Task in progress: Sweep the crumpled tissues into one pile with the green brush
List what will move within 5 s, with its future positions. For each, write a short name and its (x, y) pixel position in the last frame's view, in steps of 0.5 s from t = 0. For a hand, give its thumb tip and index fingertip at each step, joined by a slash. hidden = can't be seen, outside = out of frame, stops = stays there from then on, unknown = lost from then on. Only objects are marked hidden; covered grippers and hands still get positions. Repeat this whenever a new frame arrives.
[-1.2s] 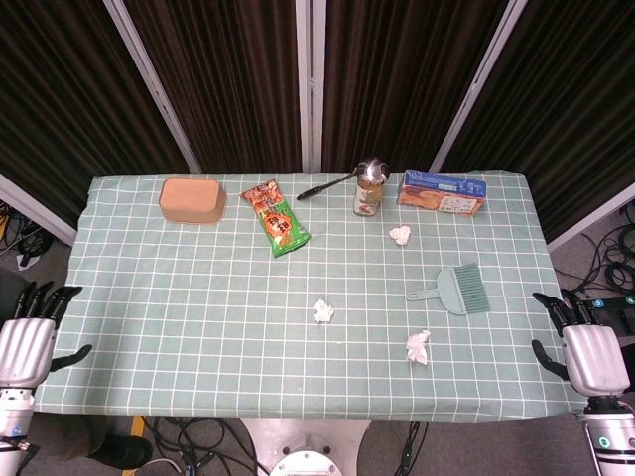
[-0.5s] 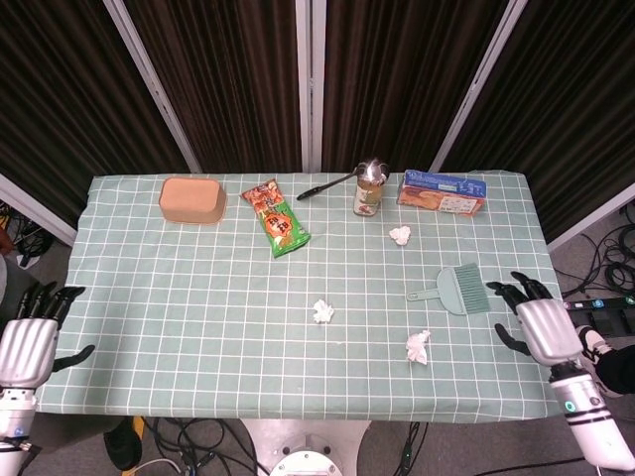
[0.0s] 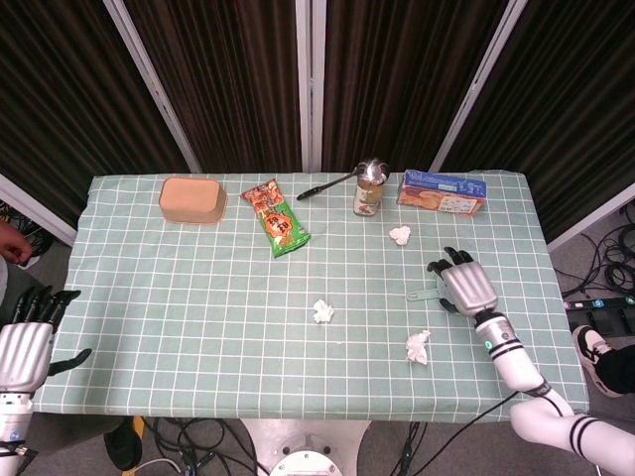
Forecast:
green hand brush: (456, 291) (456, 291) (456, 291) (470, 293) (463, 325) (427, 333) (383, 313) (343, 284) (380, 249) (400, 224) (387, 233)
crumpled white tissue: (418, 347) (418, 347) (418, 347) (418, 347) (418, 347) (403, 339) (379, 327) hidden (331, 295) stops
right robot hand: (442, 299)/(429, 270) (426, 301)/(415, 281) (424, 300)/(415, 289) (442, 301)/(437, 288) (442, 325)/(440, 310) (409, 329)/(408, 314) (365, 309)/(365, 296) (325, 286)/(323, 272) (361, 255)/(357, 242) (381, 234)/(374, 222) (369, 244)/(362, 233)

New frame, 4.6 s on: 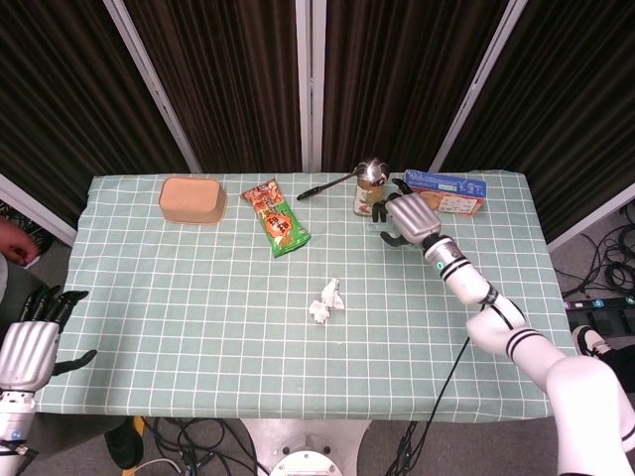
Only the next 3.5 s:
green hand brush: (401, 222) (384, 236) (368, 270) (381, 264) (369, 272) (353, 283) (387, 277) (437, 292)
right robot hand: (382, 232)/(375, 221) (365, 247)/(359, 236) (354, 278)/(347, 266) (363, 268)/(357, 256) (353, 275)/(348, 263) (340, 288)/(335, 275) (371, 282)/(365, 270) (418, 300)/(412, 289)

